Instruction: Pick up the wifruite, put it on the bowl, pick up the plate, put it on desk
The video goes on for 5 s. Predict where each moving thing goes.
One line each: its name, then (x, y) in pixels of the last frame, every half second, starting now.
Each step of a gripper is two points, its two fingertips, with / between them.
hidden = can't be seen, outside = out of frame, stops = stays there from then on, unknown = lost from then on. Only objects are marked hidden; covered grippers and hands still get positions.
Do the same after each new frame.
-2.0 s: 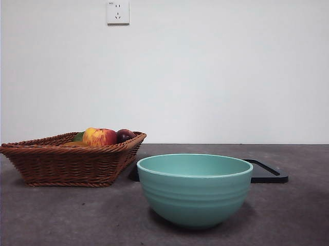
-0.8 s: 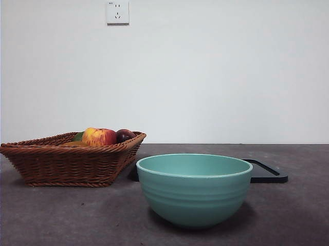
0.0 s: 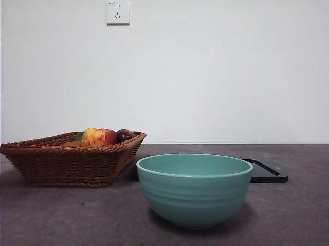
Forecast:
brown kiwifruit: (74, 155) (74, 155) (74, 155) (74, 155) (74, 155) (74, 155) (74, 155) (74, 155) (74, 155) (74, 155) (95, 130)
left gripper: outside outside outside outside outside (16, 51)/(61, 23) (41, 96)/(86, 86) (54, 134)/(98, 130) (54, 150)/(97, 151) (59, 155)/(89, 155) (78, 130)/(113, 127)

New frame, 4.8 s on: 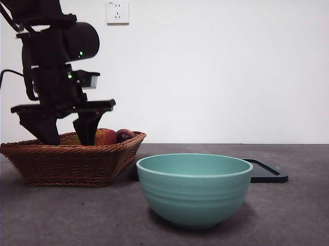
brown kiwifruit: (73, 154) (132, 88) (177, 124) (191, 173) (196, 186) (199, 188) stops
left gripper: (58, 154)/(89, 154) (113, 90)/(154, 81) (157, 122)/(203, 122) (172, 170)/(217, 176) (175, 176)/(220, 180) (160, 73)/(198, 56) (98, 52)/(129, 22) (62, 55)/(85, 7) (65, 58)/(83, 0) (67, 57)/(84, 0) (68, 56)/(85, 0)
right gripper: outside outside outside outside outside outside outside outside outside (280, 86)/(298, 104) (231, 149)/(253, 158)

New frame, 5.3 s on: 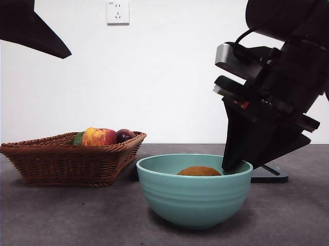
brown kiwifruit: (199, 188) (201, 185) hidden hidden (203, 156) hidden hidden hidden hidden hidden hidden
teal bowl: (194, 190) (197, 187) (188, 144) (193, 142) (198, 155) stops
left gripper: (68, 56)/(85, 0) (68, 56)/(85, 0) (68, 56)/(85, 0) (68, 56)/(85, 0) (68, 56)/(85, 0) (71, 54)/(87, 0) (76, 51)/(91, 0) (78, 50)/(93, 0) (78, 50)/(93, 0) (100, 33)/(117, 0) (159, 54)/(184, 33)
right gripper: (225, 170)/(240, 174) (224, 170)/(230, 172) (213, 130)/(218, 131) (215, 132)/(219, 133) (220, 128)/(229, 130) (238, 62)/(257, 69) (275, 12)/(293, 26) (306, 18)/(320, 38) (312, 19)/(326, 40) stops

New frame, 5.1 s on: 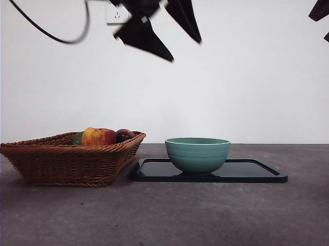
brown kiwifruit: hidden hidden hidden hidden hidden (197, 147) (172, 26) (98, 51) (76, 116) (76, 147) (79, 155)
left gripper: (172, 60)/(200, 42) (189, 119)/(215, 111) (188, 136)/(215, 132) (188, 146)/(213, 143) (188, 155)/(211, 152) (189, 141)/(213, 142) (158, 24)/(187, 19) (83, 45)/(115, 46) (63, 112)/(94, 113) (62, 143)/(92, 143) (61, 138)/(95, 136)

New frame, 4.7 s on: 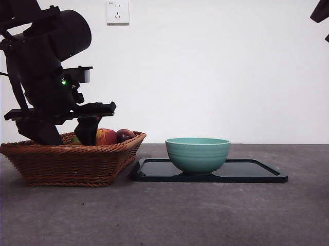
teal bowl: (198, 156) (198, 156) (198, 156) (198, 156) (198, 156) (198, 156) (198, 156) (198, 156) (198, 156) (199, 115) (225, 41)
left gripper: (62, 152)/(91, 152) (61, 128)/(97, 125) (69, 71)/(102, 50) (63, 55)/(90, 14) stops
right gripper: (313, 20)/(327, 41) (313, 20)/(327, 41) (311, 19)/(325, 39) (311, 19)/(325, 39) (300, 18)/(316, 38) (255, 12)/(280, 32) (230, 76)/(255, 85) (217, 128)/(240, 134) (218, 144)/(225, 146) (222, 107)/(225, 109) (252, 39)/(257, 41)

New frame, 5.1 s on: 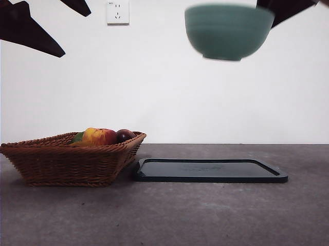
teal bowl: (228, 31) (223, 113) (206, 184) (203, 187) stops
left gripper: (62, 56)/(88, 15) (62, 56)/(87, 15) (60, 57)/(86, 16) (60, 57)/(86, 16) (60, 57)/(86, 16) (60, 57)/(86, 16) (60, 57)/(86, 17) (66, 48)/(79, 27) (69, 42)/(75, 34) (70, 40)/(74, 36) outside
right gripper: (257, 30)/(262, 32) (251, 99)/(256, 102) (235, 168)/(241, 170) (222, 162)/(246, 162) (234, 49)/(259, 60) (260, 0)/(280, 25) (259, 0)/(280, 24) (266, 0)/(277, 20) (267, 5)/(272, 14) stops

